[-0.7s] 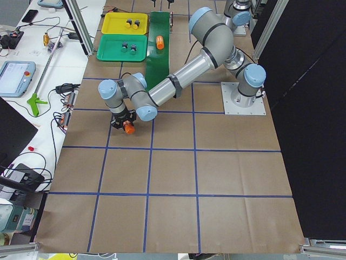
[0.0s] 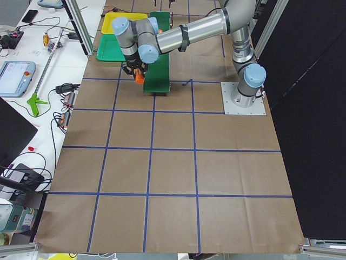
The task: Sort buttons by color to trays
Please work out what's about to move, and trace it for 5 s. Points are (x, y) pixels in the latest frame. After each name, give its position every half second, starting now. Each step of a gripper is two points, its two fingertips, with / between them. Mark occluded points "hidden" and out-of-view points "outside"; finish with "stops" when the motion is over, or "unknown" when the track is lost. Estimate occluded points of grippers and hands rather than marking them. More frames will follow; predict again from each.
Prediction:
orange cylinder: (139, 77) (147, 74) (154, 71) (157, 66) (158, 61) (158, 55) (158, 50) (159, 45) (159, 42) hidden hidden
robot's left gripper: (137, 79)/(144, 77) (151, 75)/(158, 74) (152, 73)/(161, 72) (149, 69)/(162, 64) (158, 58)/(167, 49) (158, 47)/(162, 36) (157, 42)/(158, 31) (157, 41)/(158, 30) (158, 39)/(158, 28) stops
robot's right gripper: (169, 9)/(156, 7) (170, 8)/(157, 7) (170, 8)/(157, 7) (170, 9)/(157, 8) (169, 8)/(156, 6) (167, 3)/outside outside outside outside outside outside

